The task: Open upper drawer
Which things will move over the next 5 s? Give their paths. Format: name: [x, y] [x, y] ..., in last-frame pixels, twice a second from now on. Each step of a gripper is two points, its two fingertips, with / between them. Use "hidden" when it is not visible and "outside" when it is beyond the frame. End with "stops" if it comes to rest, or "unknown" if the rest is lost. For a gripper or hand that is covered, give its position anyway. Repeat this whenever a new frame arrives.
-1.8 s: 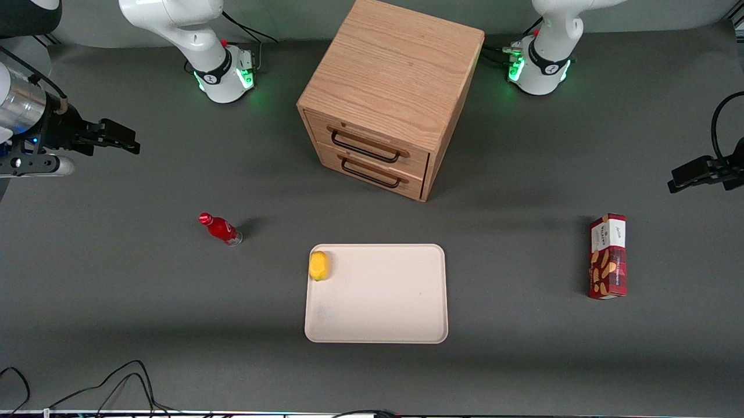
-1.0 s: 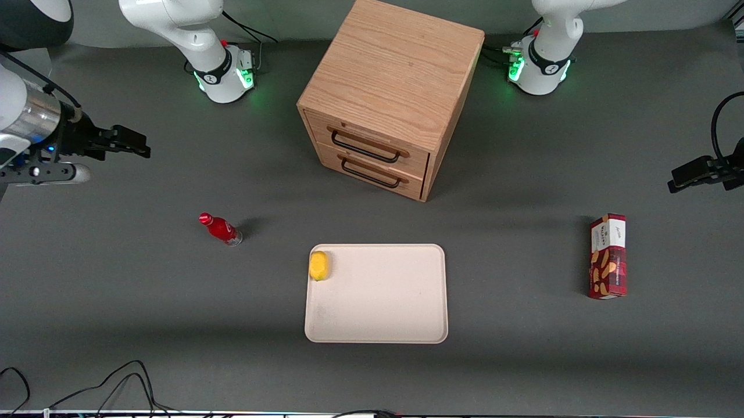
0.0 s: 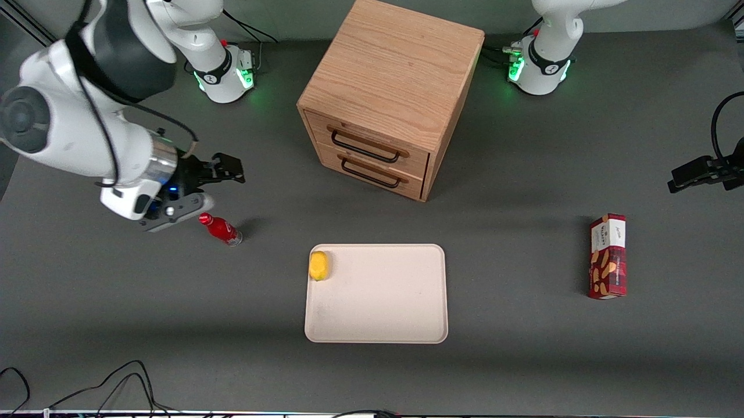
gripper: [207, 195]/[244, 179] [276, 197]/[308, 171] [321, 191]/[348, 161] [348, 180]/[368, 148] [346, 177]/[365, 145] [346, 177]/[365, 145] [343, 180]/[361, 148] [343, 180]/[361, 149] [347, 182]/[365, 151] [350, 184]/[367, 153] [347, 191]/[365, 160]

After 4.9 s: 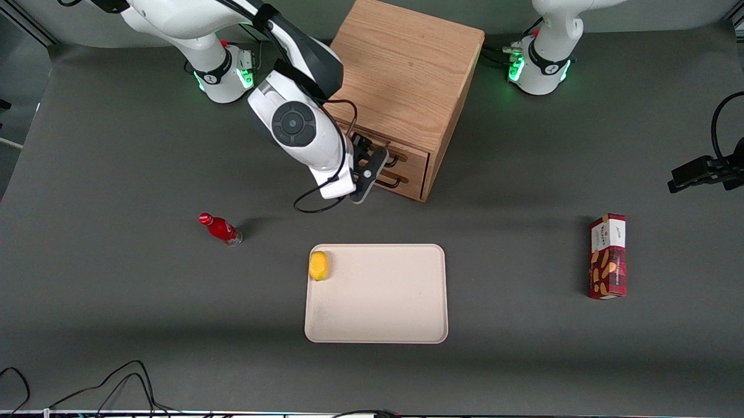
wooden upper drawer with black handle: [386, 102] [382, 112] [377, 121] [374, 129] [371, 136] [366, 146] [362, 155] [358, 163] [355, 170] [352, 177] [351, 180]
gripper: [348, 189]/[366, 158] [343, 204]/[361, 173] [338, 212]/[357, 181] [336, 218]/[353, 186] [329, 225]/[347, 193] [321, 232]/[340, 201] [314, 243]/[334, 212] [314, 253]/[335, 222] [306, 262]/[328, 232] [303, 266]/[326, 236] [301, 269]/[323, 238]

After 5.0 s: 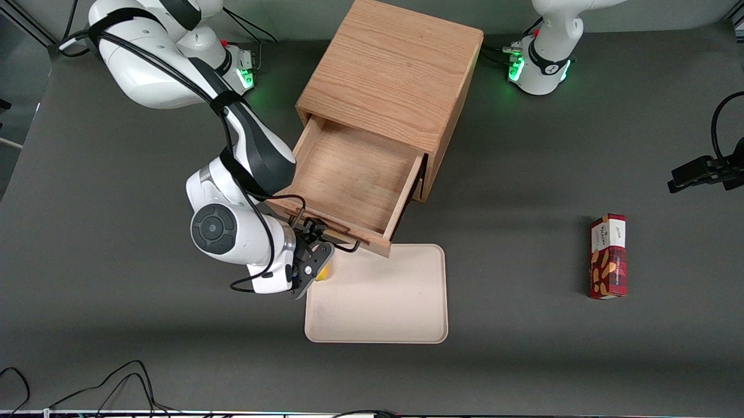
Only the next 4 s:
gripper: [301, 269]/[323, 238] [300, 270]/[322, 239] [293, 274]/[315, 244] [290, 271]/[312, 241] [283, 260]/[306, 227] [233, 234]/[262, 201] [137, 199]/[175, 175] [87, 167]/[131, 159] [106, 169]/[147, 166]

